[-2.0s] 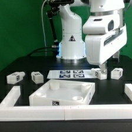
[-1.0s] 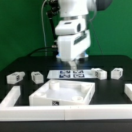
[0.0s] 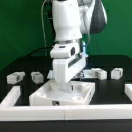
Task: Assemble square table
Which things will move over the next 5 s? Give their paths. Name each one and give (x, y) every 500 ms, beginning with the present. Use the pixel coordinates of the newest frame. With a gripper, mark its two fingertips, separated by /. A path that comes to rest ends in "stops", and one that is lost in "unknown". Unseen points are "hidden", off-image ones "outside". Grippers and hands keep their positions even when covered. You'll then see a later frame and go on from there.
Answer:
white square tabletop: (64, 93) (64, 93) (61, 93) (71, 94) (84, 95) (98, 95) (104, 95) stops
gripper: (70, 90)/(77, 84) (72, 89)/(74, 86) (72, 87)/(73, 87) (82, 87)/(82, 86) (83, 88)/(83, 87) (98, 90)/(98, 89) (101, 90)/(100, 89) (102, 92)/(99, 86) (103, 94)/(99, 85) (101, 89)/(99, 81) (109, 72)/(116, 67)

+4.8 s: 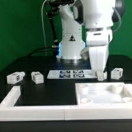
white table leg: (117, 73) (117, 73) (117, 73) (117, 73) (117, 73) (117, 73) (117, 73) (117, 73) (117, 73) (118, 74) (120, 74)
gripper: (103, 77)/(106, 71) (108, 72)/(118, 67) (111, 69)/(127, 66) (112, 68)/(130, 66) (112, 68)/(130, 68) (109, 69)/(126, 69) (109, 68)/(125, 68) (110, 67)/(126, 68) (113, 69)/(129, 70) (113, 70)/(129, 72) (118, 71)/(125, 71)

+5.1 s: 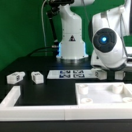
white table leg: (120, 74) (119, 67) (115, 50) (110, 41) (108, 41) (115, 42) (123, 47) (124, 53) (129, 60) (130, 72) (129, 82)
gripper: (118, 70)/(125, 71) (116, 65)/(123, 65) (115, 49)/(123, 49) (106, 42)/(115, 41) (105, 40)/(114, 38) (113, 41)/(124, 39) (115, 46)/(125, 44) (115, 57)/(125, 55) (120, 61)/(131, 60) (123, 73)/outside (121, 83)/(131, 81)

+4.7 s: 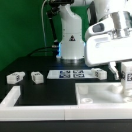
white table leg: (128, 78) (129, 84) (129, 88) (128, 88) (128, 88) (128, 88) (128, 88) (128, 88) (129, 88) (130, 88) (129, 88)
gripper: (122, 78)/(131, 76) (121, 84)/(131, 83) (123, 88)/outside (119, 89)/outside (116, 89)/outside (112, 80)/outside (117, 81)/outside (119, 85)/outside (125, 84)/outside (124, 83)/outside (125, 82)/outside

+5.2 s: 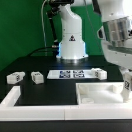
gripper: (130, 81)/outside (127, 80)/outside (121, 81)/outside (120, 83)/outside (125, 82)/outside (130, 81)/outside outside (126, 81)/outside (119, 82)/outside (121, 83)/outside (124, 82)/outside

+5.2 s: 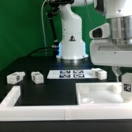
white table leg: (128, 88) (130, 89) (129, 89) (130, 89) (131, 89) (130, 89) (131, 89) (130, 89) (130, 90) (129, 90) (128, 90)
gripper: (124, 82)/outside (130, 81)/outside (123, 80)/outside (120, 82)/outside (128, 82)/outside (128, 82)/outside outside (123, 83)/outside (118, 85)/outside (124, 85)/outside (125, 84)/outside

